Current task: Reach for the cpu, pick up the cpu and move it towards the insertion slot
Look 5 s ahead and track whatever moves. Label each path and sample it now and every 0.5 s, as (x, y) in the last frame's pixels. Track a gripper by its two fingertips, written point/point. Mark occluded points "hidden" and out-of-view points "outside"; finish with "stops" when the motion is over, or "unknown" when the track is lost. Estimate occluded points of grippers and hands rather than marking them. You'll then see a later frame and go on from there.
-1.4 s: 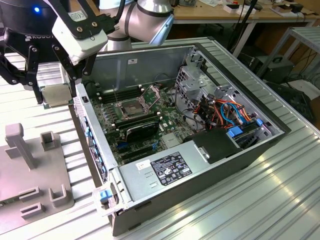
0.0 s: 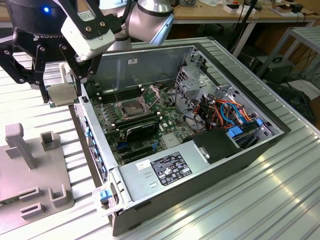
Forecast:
silver square CPU chip: (63, 94) (65, 94) (67, 94) (69, 94) (72, 93) (75, 93) (78, 92) (82, 91) (85, 91) (96, 87) (106, 84)
gripper: (79, 97)/(51, 102) (80, 97)/(52, 102) (82, 97)/(54, 101) (84, 96)/(57, 101) (87, 96)/(60, 100) (89, 95)/(62, 100) (92, 95)/(66, 99) (95, 94)/(70, 98) (99, 93)/(74, 98) (105, 92)/(80, 96) (115, 88)/(92, 92)

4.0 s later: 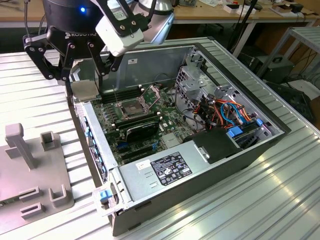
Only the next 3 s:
silver square CPU chip: (85, 91) (96, 87) (106, 84) (117, 81) (129, 77) (140, 73) (150, 70)
gripper: (99, 93)/(74, 98) (105, 92)/(80, 96) (115, 88)/(92, 92) (126, 85)/(104, 89) (138, 82)/(118, 85) (149, 78)/(131, 80) (158, 74)/(140, 76)

